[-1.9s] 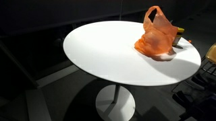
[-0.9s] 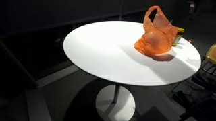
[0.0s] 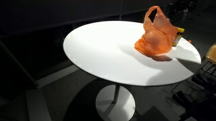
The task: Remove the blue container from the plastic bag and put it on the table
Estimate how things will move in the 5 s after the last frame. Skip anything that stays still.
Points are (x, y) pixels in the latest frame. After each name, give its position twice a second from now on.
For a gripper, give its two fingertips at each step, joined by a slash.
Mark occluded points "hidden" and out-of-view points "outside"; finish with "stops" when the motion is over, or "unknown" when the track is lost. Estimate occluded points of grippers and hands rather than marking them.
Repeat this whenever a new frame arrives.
blue container: hidden hidden hidden hidden hidden hidden hidden hidden (166, 20) (169, 19) (171, 14)
orange plastic bag: (156, 35) (156, 35) (156, 35) (156, 36) (155, 36) (155, 36) (156, 35) (156, 29) (154, 29) (154, 33) (154, 34)
black robot gripper: (169, 21)/(183, 22) (166, 21)/(180, 22) (159, 23)/(173, 24) (155, 30)/(167, 31) (152, 37)/(163, 39) (152, 43)/(160, 44) (154, 41)/(159, 41) (161, 25)/(165, 24) (164, 22)/(168, 21) (166, 20)/(170, 19) (167, 17)/(172, 16)

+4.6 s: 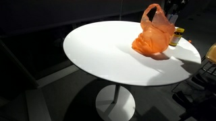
blue container: (169, 18) (171, 13) (170, 12) (161, 6) (149, 1) (136, 12) (135, 39) (138, 48) (138, 53) stops
black robot gripper: (166, 20)/(170, 19) (167, 17)/(172, 15) (166, 15)/(171, 14) (159, 9)/(163, 8) (148, 5)/(153, 3) (132, 14)/(140, 12) (132, 40)/(139, 37) (135, 48)/(141, 45) (133, 47)/(141, 43) (132, 26)/(143, 25) outside

